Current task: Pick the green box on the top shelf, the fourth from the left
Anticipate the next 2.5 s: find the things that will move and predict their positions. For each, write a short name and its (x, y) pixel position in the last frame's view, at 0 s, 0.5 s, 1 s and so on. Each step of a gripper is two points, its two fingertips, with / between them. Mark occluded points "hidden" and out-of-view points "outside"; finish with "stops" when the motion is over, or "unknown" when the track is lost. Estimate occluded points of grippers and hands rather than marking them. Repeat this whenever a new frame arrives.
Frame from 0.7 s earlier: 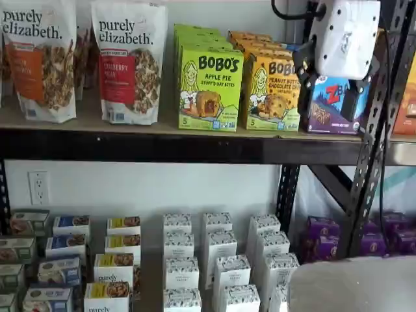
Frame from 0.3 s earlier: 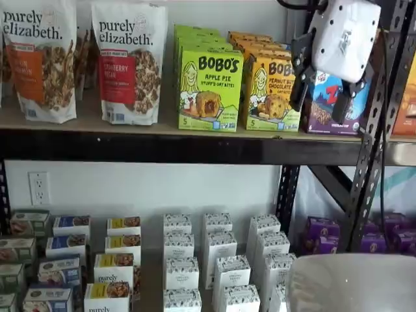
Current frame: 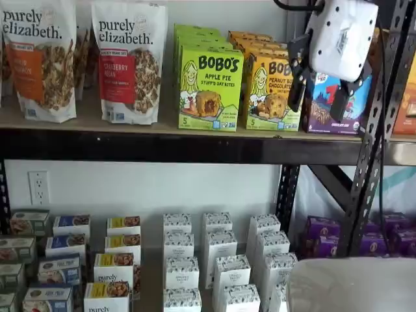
white gripper with black fingers: (294, 111)/(335, 121) (282, 105)/(323, 113) (265, 95)/(306, 101) (243, 85)/(285, 90) (226, 75)/(268, 79) (214, 66)/(256, 70)

